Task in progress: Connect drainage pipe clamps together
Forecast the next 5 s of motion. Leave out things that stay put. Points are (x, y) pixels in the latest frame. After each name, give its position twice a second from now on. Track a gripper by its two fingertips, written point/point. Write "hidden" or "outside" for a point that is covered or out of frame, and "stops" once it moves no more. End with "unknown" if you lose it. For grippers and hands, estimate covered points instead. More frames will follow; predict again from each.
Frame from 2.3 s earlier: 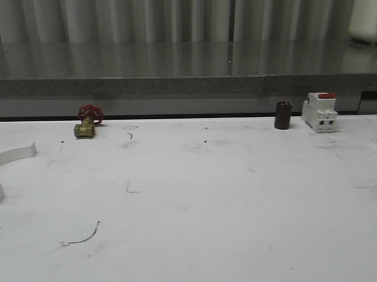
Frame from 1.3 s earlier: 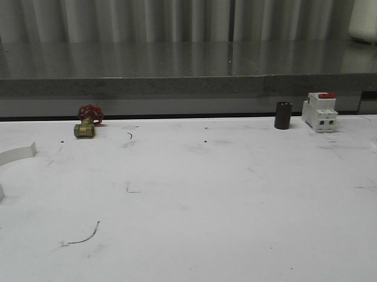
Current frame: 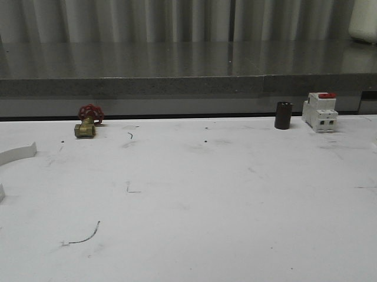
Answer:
white half-ring pipe clamp: (5, 170) (5, 170) (5, 170) (5, 170) (5, 170) (5, 170) (8, 171) (21, 158) (98, 145) (135, 155) (133, 172)
robot's left gripper: outside outside outside outside outside outside/(2, 180) outside outside (80, 143)/(92, 143) (113, 167)/(125, 167) (110, 181)/(122, 181)

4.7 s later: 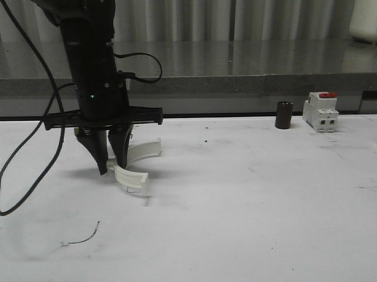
robot's left gripper: (110, 174)/(123, 174) (108, 182)/(127, 182) (88, 150)/(118, 153) (70, 72)/(73, 72) outside outside stops

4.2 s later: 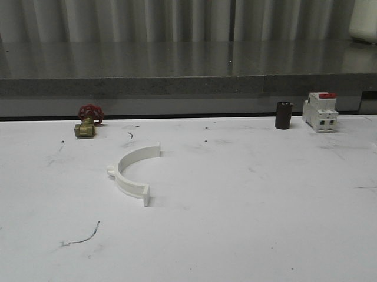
white half-ring pipe clamp: hidden hidden hidden hidden hidden hidden hidden (321, 133) (234, 157) (194, 161) (184, 169)
robot's right gripper: outside outside outside outside outside outside outside (342, 140)/(357, 140) (249, 161)/(264, 161) (207, 165)/(221, 165) (197, 172)/(211, 172)

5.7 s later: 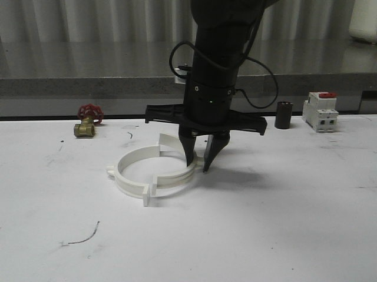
white half-ring pipe clamp: (178, 164) (177, 165) (176, 167) (178, 170) (178, 170) (176, 171) stops
robot's right gripper: (191, 168)/(205, 170) (190, 171)/(204, 173) (190, 172)/(204, 174) (192, 175)/(206, 176) (192, 175)/(206, 176) (188, 172)/(204, 175) (188, 173)/(203, 175) (185, 172)/(207, 175) (180, 171)/(209, 175) stops

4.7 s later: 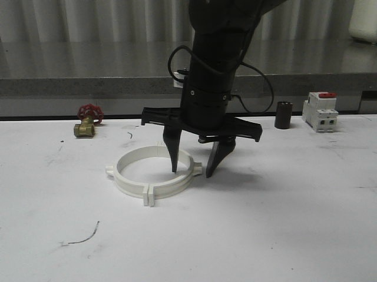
robot's right gripper: (180, 171)/(209, 175) (181, 170)/(210, 174) (182, 128)/(210, 133) (211, 88)/(211, 88) (331, 64)/(331, 64) outside outside stops

